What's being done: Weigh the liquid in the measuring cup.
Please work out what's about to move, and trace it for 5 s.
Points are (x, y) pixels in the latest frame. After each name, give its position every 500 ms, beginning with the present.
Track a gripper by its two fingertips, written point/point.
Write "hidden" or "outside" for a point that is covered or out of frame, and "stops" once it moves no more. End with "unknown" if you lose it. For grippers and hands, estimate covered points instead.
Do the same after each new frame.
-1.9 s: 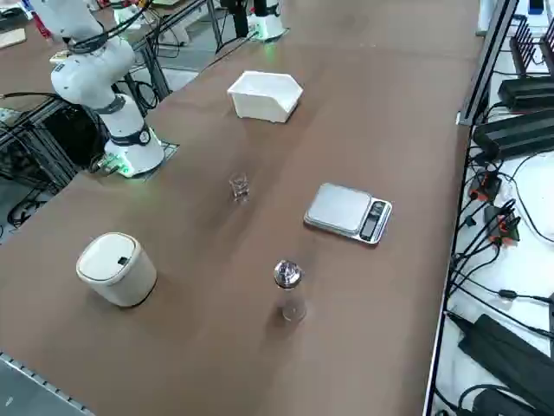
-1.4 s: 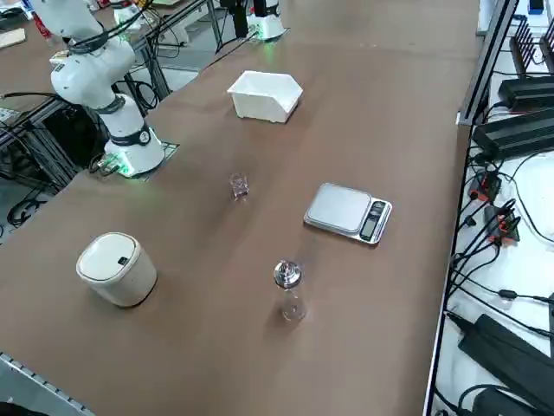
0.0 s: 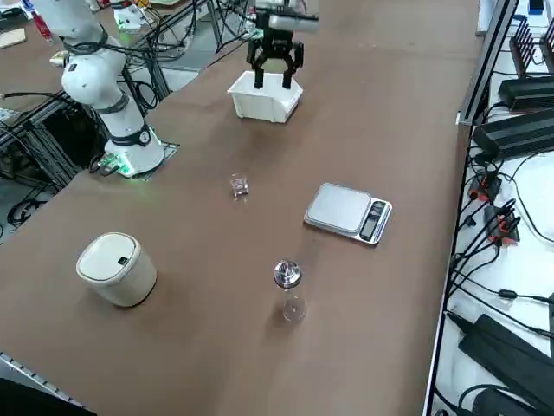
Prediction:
small clear measuring cup: (240, 187) (240, 187) (240, 187) (240, 187) (240, 187) (240, 187) (240, 187) (240, 187) (242, 187) (249, 184) (271, 176)
gripper: (258, 88)/(287, 89) (255, 117)/(283, 124) (252, 139)/(278, 148) (244, 155)/(267, 165) (239, 168)/(261, 178) (235, 174)/(256, 185) (231, 179)/(252, 190) (227, 184)/(247, 196) (228, 187)/(241, 195) (236, 186)/(251, 193) (256, 182)/(274, 188)

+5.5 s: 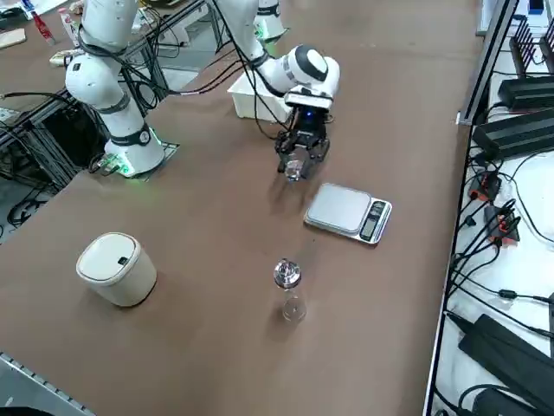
small clear measuring cup: (293, 168) (306, 174) (320, 181) (336, 189) (341, 193) (343, 195) stops
gripper: (282, 173)/(303, 177) (297, 178)/(319, 181) (305, 187)/(328, 189) (325, 194)/(348, 195) (334, 204)/(355, 205) (328, 203)/(361, 203) (329, 194)/(361, 195) (336, 153)/(367, 154) (329, 101)/(358, 101) (308, 77)/(334, 74) (285, 69)/(306, 58)

